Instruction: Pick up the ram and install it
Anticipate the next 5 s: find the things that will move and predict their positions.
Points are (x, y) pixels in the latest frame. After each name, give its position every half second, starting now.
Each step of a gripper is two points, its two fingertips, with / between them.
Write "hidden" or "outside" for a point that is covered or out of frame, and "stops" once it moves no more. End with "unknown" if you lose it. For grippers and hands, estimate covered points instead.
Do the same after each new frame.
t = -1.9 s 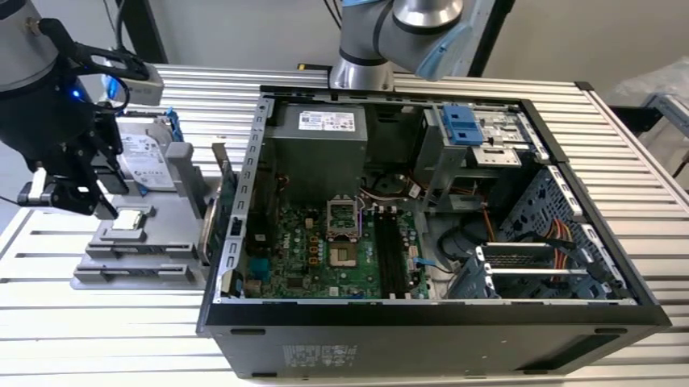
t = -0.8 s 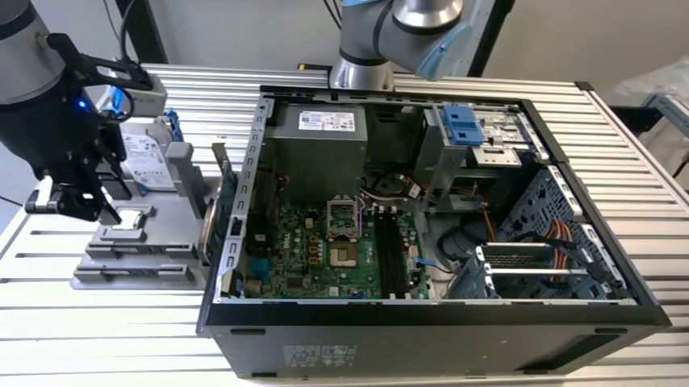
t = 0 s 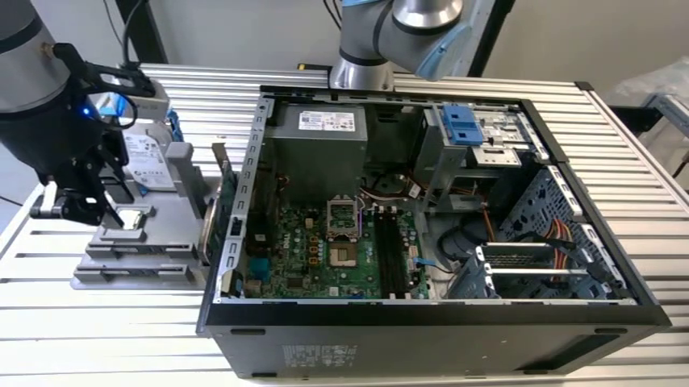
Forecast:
gripper: (128, 179)/(103, 239) (130, 182)/(105, 242) (132, 186)/(107, 246) (133, 190)/(109, 250) (135, 194)/(112, 253) (136, 198)/(113, 258) (136, 202)/(113, 263) (136, 207)/(113, 268) (137, 211)/(114, 272) (138, 215)/(116, 276) (140, 218)/(118, 279)

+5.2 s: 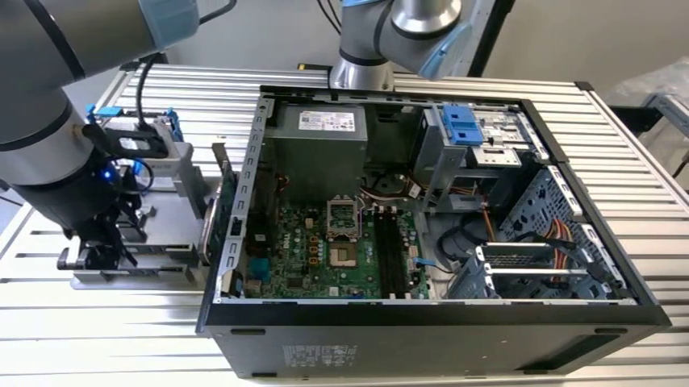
gripper: (140, 219)/(119, 280) (142, 222)/(121, 283) (143, 225)/(122, 285) (142, 227)/(121, 287) (142, 230)/(121, 289) (143, 232)/(123, 291) (143, 234)/(124, 293) (143, 237)/(125, 295) (144, 237)/(125, 296) (144, 237)/(125, 296) (139, 269)/(139, 269)

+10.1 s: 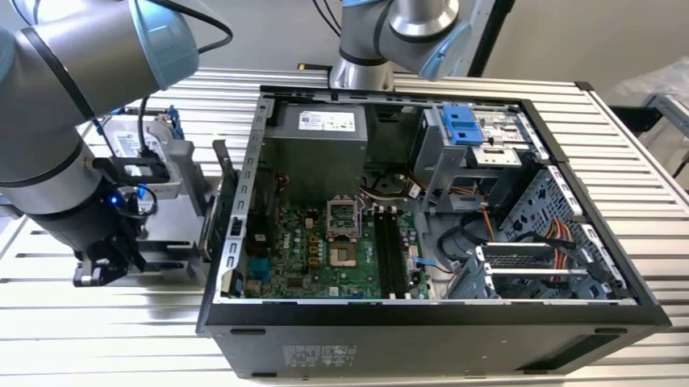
gray RAM stick: (132, 267) (131, 266) (130, 263) (128, 261) (127, 259) (125, 257) (123, 255) (121, 252) (119, 250) (117, 248) (115, 245)
gripper: (137, 268)/(137, 268) (136, 266)/(136, 266) (134, 264)/(134, 264) (133, 262)/(133, 262) (132, 260)/(132, 260) (130, 258)/(130, 258) (128, 256)/(128, 256) (127, 253)/(127, 253) (124, 250)/(124, 250) (123, 248)/(123, 248) (121, 245)/(121, 245)

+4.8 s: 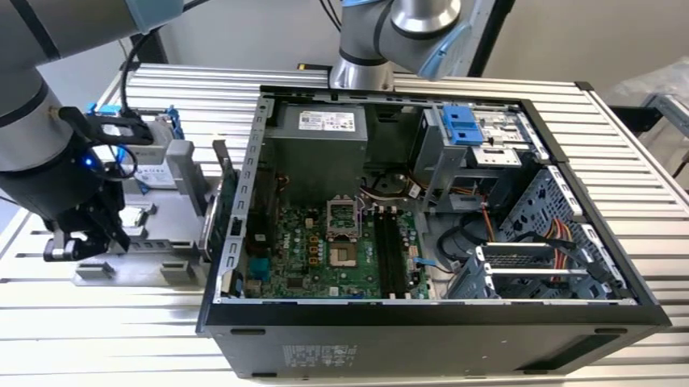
gray RAM stick: (116, 246) (114, 244) (112, 241) (110, 239) (108, 237) (107, 235) (106, 233) (104, 231) (103, 229) stops
gripper: (121, 246)/(121, 246) (120, 244)/(120, 244) (118, 242)/(118, 242) (116, 240)/(116, 240) (115, 237)/(115, 237) (113, 235)/(113, 235) (112, 233)/(112, 233) (111, 232)/(111, 232) (109, 230)/(109, 230) stops

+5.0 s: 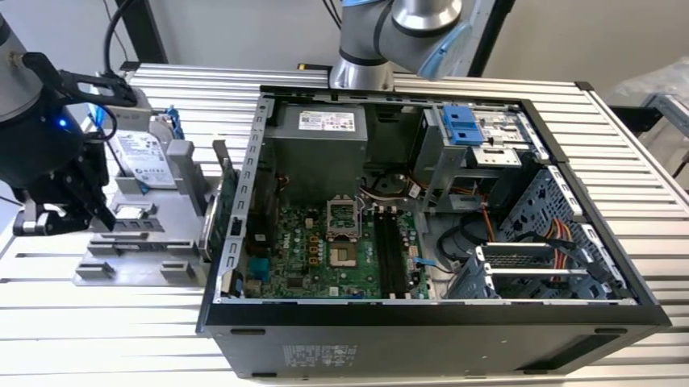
gray RAM stick: (100, 225) (98, 222) (97, 220) (95, 218) (92, 215) (89, 211) (87, 207) (84, 203) (81, 199) (78, 195) (75, 191)
gripper: (106, 226)/(106, 226) (105, 224)/(105, 224) (104, 222)/(104, 222) (101, 220)/(101, 220) (99, 216)/(99, 216) (96, 212)/(96, 212) (93, 208)/(93, 208) (90, 204)/(90, 204) (86, 199)/(86, 199) (83, 195)/(83, 195) (81, 192)/(81, 192)

